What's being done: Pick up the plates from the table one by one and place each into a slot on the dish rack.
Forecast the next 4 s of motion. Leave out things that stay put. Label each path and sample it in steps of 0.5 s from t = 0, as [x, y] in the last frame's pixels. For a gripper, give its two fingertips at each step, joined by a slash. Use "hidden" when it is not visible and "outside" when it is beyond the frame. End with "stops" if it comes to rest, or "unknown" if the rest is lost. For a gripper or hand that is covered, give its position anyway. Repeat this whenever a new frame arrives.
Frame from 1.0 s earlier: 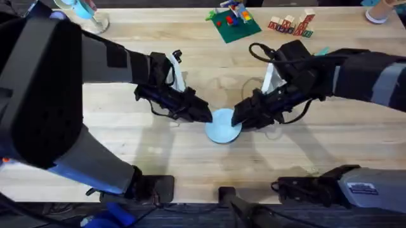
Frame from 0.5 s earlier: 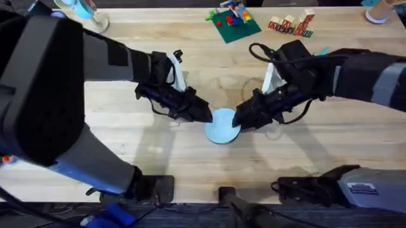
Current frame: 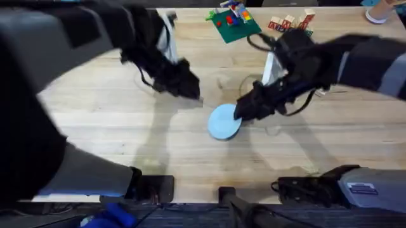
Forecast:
light blue plate: [225, 121] [259, 77] [335, 47] [374, 50] [369, 52] [370, 55] [363, 59] [352, 66] [340, 73]
robot's left gripper: [197, 97]/[197, 97] [168, 62]/[175, 62] [151, 61]/[183, 60] stops
robot's right gripper: [238, 118]/[238, 118] [266, 69]/[266, 69] [369, 40]/[369, 40] outside [392, 47]/[392, 47] [382, 53]/[382, 53] [376, 55]/[376, 55] [364, 59]/[364, 59] [353, 64]/[354, 64]

